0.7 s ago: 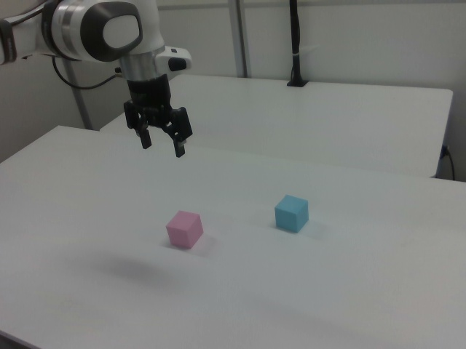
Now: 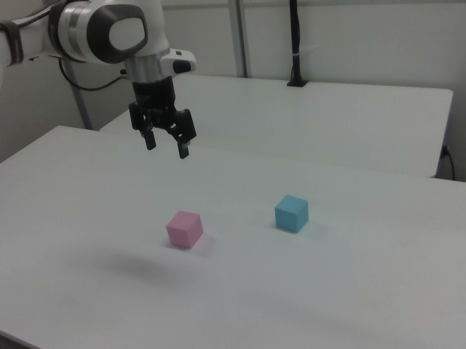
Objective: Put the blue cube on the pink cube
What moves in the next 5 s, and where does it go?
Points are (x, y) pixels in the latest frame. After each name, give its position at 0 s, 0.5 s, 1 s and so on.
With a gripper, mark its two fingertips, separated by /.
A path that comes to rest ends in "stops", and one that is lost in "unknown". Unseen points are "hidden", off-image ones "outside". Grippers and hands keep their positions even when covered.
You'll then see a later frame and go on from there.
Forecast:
blue cube: (291, 213) (291, 213) (291, 213) (291, 213) (291, 214) (270, 208) (236, 198) (201, 188) (182, 197) (178, 209) (179, 211)
gripper: (184, 157)/(153, 150) (191, 155)/(161, 148) (256, 171)/(227, 163) (301, 200)/(271, 191) (303, 214)/(274, 206) (302, 215)/(283, 209) (295, 177)/(277, 172) (213, 177)/(194, 173) (193, 208)/(174, 205) (191, 212)/(171, 209) (194, 210)/(166, 205)

